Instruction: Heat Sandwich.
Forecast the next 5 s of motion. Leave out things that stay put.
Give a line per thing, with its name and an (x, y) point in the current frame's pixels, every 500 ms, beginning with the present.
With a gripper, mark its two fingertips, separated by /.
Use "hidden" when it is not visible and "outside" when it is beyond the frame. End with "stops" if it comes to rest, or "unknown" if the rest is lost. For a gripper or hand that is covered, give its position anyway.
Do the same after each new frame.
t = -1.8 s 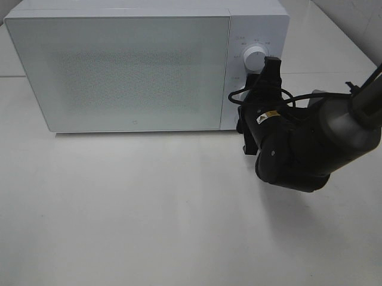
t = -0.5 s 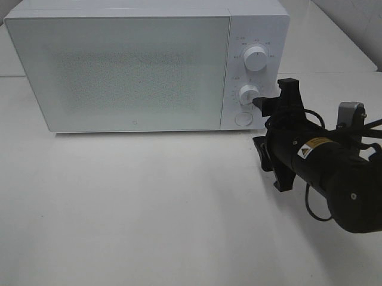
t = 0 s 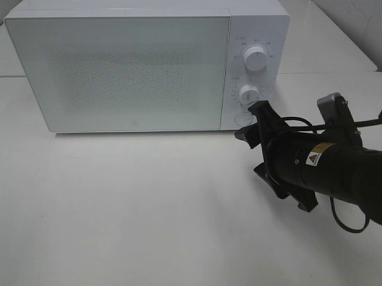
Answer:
black robot gripper: (236, 135)/(255, 170) (236, 173)/(237, 191) (257, 206)/(244, 225) (306, 198)/(281, 235) outside outside outside outside outside outside outside

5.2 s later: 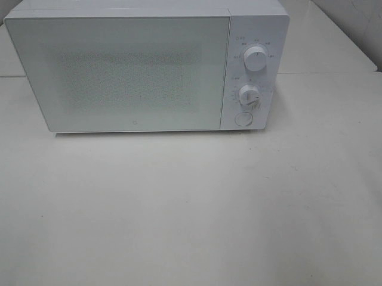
black robot gripper: outside outside (353, 81)/(359, 106) (313, 102)/(314, 130) (282, 129)/(277, 157) (263, 141)/(253, 168) (263, 138)/(254, 164) (271, 134)/(266, 159) (280, 130)/(279, 154) (281, 138)/(281, 149) (270, 140)/(271, 144)

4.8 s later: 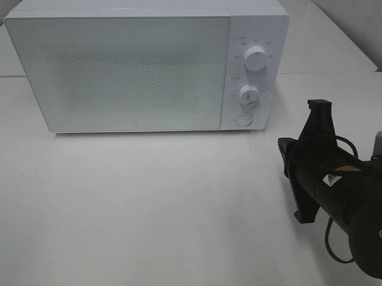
white microwave door: (127, 73) (127, 73) (127, 73) (127, 73) (126, 74) (126, 76) (125, 78) (108, 95) (87, 116) (66, 137) (62, 141)
black robot gripper: (279, 141)/(280, 145) (257, 138)/(257, 143) (246, 125)/(246, 129) (243, 120)/(243, 124) (242, 118)/(242, 122) (242, 117)/(242, 121) (242, 116)/(242, 120) (241, 116)/(241, 119) (241, 115)/(241, 119) (241, 115)/(241, 119) (238, 121)/(238, 124)

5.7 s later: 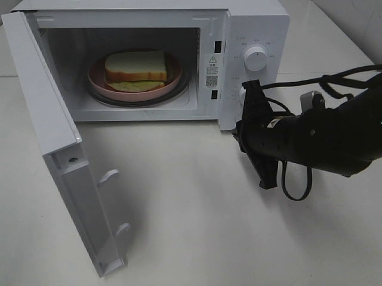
black robot gripper: (234, 130)/(234, 135) (223, 138)/(221, 142) (227, 147)/(227, 154) (240, 185)/(247, 193) (249, 188)/(256, 194) (259, 191)/(264, 195) (245, 177)/(250, 180) (217, 151)/(220, 155) (186, 132)/(188, 136) (159, 118)/(161, 126) (148, 104)/(149, 119)

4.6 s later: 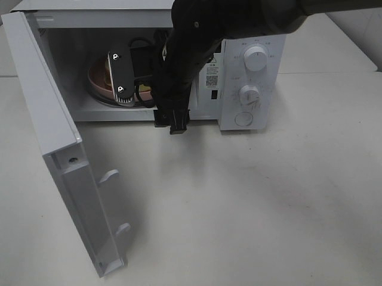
pink plate: (135, 76) (135, 76) (135, 76) (135, 76) (137, 77) (139, 77) (139, 78) (138, 81) (139, 81) (141, 84) (145, 90)
sandwich: (136, 71) (136, 71) (136, 71) (136, 71) (138, 71) (141, 71) (141, 72) (140, 75) (140, 75) (142, 78) (146, 86)
black robot gripper: (156, 117)/(158, 125) (147, 102)/(147, 118) (141, 97)/(141, 114) (137, 95)/(136, 113) (136, 94)/(136, 106) (138, 95)/(138, 101) (139, 97)/(139, 103) (141, 100)/(141, 106) (145, 102)/(145, 108) (151, 106)/(151, 112) (160, 114)/(161, 120)

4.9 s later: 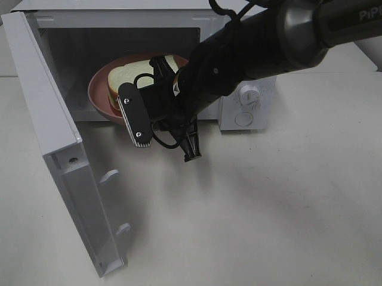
pink plate: (143, 89) (154, 95) (181, 107) (214, 124) (244, 128) (280, 137) (323, 137) (365, 137) (381, 141) (381, 145) (381, 136)
sandwich: (145, 85) (155, 92) (181, 103) (213, 119) (243, 123) (280, 131) (323, 131) (365, 131) hidden hidden hidden
black robot gripper: (158, 113)/(158, 119) (174, 121)/(175, 127) (207, 133)/(208, 139) (248, 151)/(250, 158) (289, 157)/(291, 165) (332, 167)/(334, 176) (353, 167)/(354, 175) (374, 167)/(374, 175) (381, 169)/(381, 176) (381, 168)/(381, 176) (381, 151)/(381, 158)

